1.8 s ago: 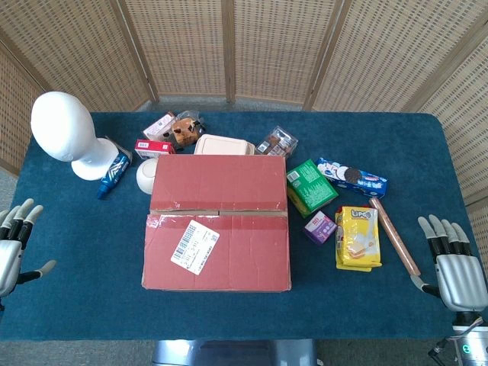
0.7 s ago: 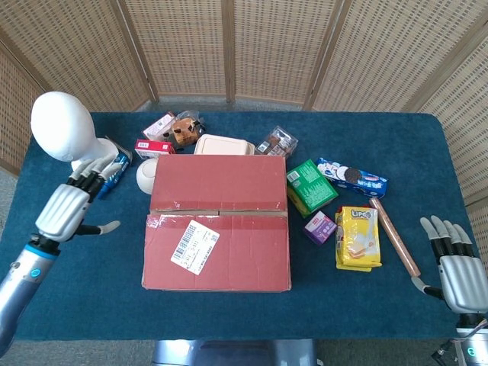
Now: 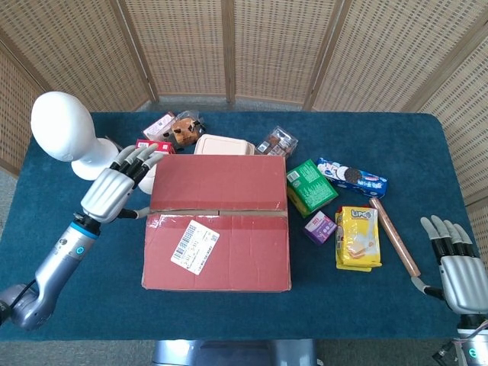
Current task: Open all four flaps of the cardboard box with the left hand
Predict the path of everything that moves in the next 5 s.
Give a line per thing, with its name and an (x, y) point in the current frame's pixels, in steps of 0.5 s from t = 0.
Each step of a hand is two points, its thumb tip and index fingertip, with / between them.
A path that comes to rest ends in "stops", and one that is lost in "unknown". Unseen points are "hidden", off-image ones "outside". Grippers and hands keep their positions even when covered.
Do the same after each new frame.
left robot hand: (152, 210)/(162, 155) (153, 197)/(162, 143) (158, 165)/(165, 101) (168, 135)/(176, 71) (183, 131)/(192, 71) (176, 174)/(189, 115) (165, 219)/(183, 161) (171, 232)/(189, 175) (183, 241)/(200, 184) (185, 253)/(205, 195) (160, 276)/(207, 208)
right robot hand: (412, 278)/(422, 218) (412, 279)/(422, 219) (411, 279)/(421, 219) (412, 274)/(422, 215) (414, 272)/(424, 212) (411, 274)/(420, 214) (406, 275)/(414, 215) (405, 276)/(412, 216) stops

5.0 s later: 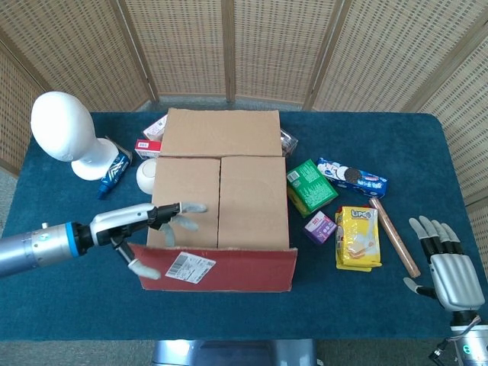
left robot hand: (160, 276)/(207, 208) (149, 308)/(209, 241) (146, 324)/(208, 260) (157, 306)/(204, 245) (172, 271)/(204, 215) (207, 235)/(233, 185) (215, 230)/(243, 184) (224, 227)/(254, 180) (237, 222)/(268, 173) (268, 207)/(301, 159) (296, 207)/(332, 160)

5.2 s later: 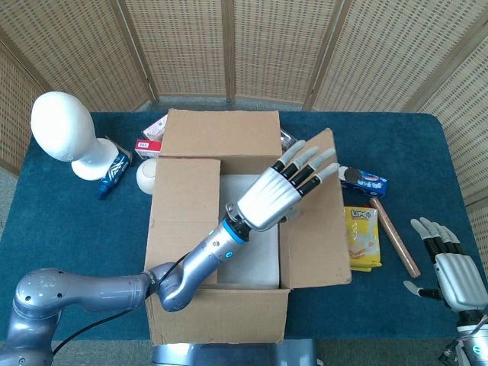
red cardboard box: (218, 223) (218, 223) (218, 223) (218, 223) (218, 223) (217, 223) (214, 223) (209, 223) stops
left robot hand: (300, 211)/(339, 165) (266, 216)/(299, 166) (234, 231)/(268, 180) (226, 239)/(250, 203) (225, 240)/(245, 210) (223, 242)/(241, 215) (216, 240)/(233, 213) (203, 230)/(221, 204) (172, 210)/(185, 186) (127, 202)/(132, 178) (105, 220)/(108, 198)

